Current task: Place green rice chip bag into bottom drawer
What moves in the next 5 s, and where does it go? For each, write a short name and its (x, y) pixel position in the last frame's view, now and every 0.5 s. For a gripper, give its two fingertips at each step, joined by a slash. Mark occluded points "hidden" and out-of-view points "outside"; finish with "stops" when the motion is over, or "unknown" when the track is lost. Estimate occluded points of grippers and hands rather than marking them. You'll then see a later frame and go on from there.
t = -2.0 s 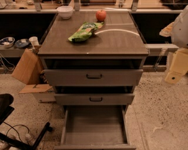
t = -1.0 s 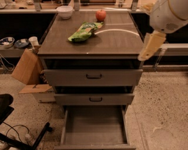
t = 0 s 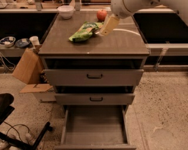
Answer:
green rice chip bag: (85, 31) (85, 31) (85, 31) (85, 31) (85, 31) (85, 31) (85, 31) (85, 31) (84, 30) (83, 24) (81, 12)
robot gripper: (104, 0)/(99, 35) (103, 0)/(96, 36) (95, 0)/(84, 39) (86, 5)/(77, 42) (87, 10)/(77, 43) (85, 16)/(78, 43) (81, 24)/(77, 39) (79, 28)/(77, 36) (78, 27)/(77, 33) (76, 20)/(75, 25) (74, 7)/(73, 11)

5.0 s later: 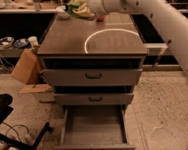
green rice chip bag: (81, 12) (72, 13) (59, 29) (95, 70) (120, 93) (114, 93) (109, 101) (103, 113) (98, 116) (95, 117) (94, 118)
robot gripper: (74, 7)/(73, 11) (66, 5)/(64, 9) (53, 18)/(51, 25) (90, 57)/(88, 63) (116, 80)/(113, 85) (110, 82)/(108, 86) (105, 91)/(103, 94) (99, 104)/(97, 108) (93, 109)/(92, 112) (91, 110)/(90, 113) (90, 111)/(88, 115)

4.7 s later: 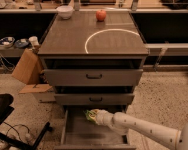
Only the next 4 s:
green rice chip bag: (94, 117) (94, 118) (93, 119) (91, 126) (89, 132) stops
robot gripper: (90, 111)/(89, 114) (90, 112)/(88, 115) (90, 112)/(88, 116) (92, 110)/(86, 119) (98, 104)/(84, 127) (97, 104)/(83, 128) (99, 109)/(87, 135) (106, 116)/(95, 144) (119, 127)/(108, 149)

